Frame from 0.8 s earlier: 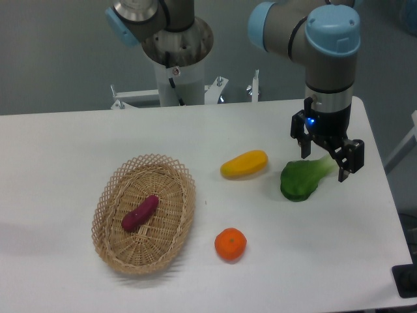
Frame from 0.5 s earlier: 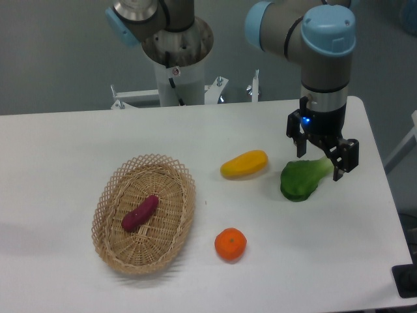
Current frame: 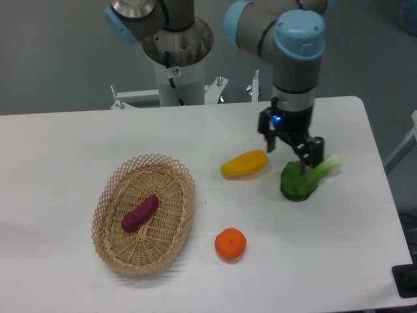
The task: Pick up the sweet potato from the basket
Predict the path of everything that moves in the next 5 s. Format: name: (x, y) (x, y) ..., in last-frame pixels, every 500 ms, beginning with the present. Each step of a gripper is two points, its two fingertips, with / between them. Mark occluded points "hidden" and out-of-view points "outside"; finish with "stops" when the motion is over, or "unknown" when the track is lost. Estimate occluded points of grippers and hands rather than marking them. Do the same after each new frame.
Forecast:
purple sweet potato: (140, 213) (140, 213) (140, 213) (140, 213) (140, 213) (140, 213) (140, 214) (141, 223) (209, 242) (247, 226) (285, 211)
gripper: (304, 173)/(274, 151) (233, 189)/(197, 177) (173, 206)/(144, 188) (152, 220)/(125, 200) (150, 221)/(124, 201) (151, 221)/(133, 207) (146, 218)/(138, 212) (146, 225)/(139, 220) (213, 244)/(203, 240) (300, 219)/(290, 214) (335, 199)/(325, 194)

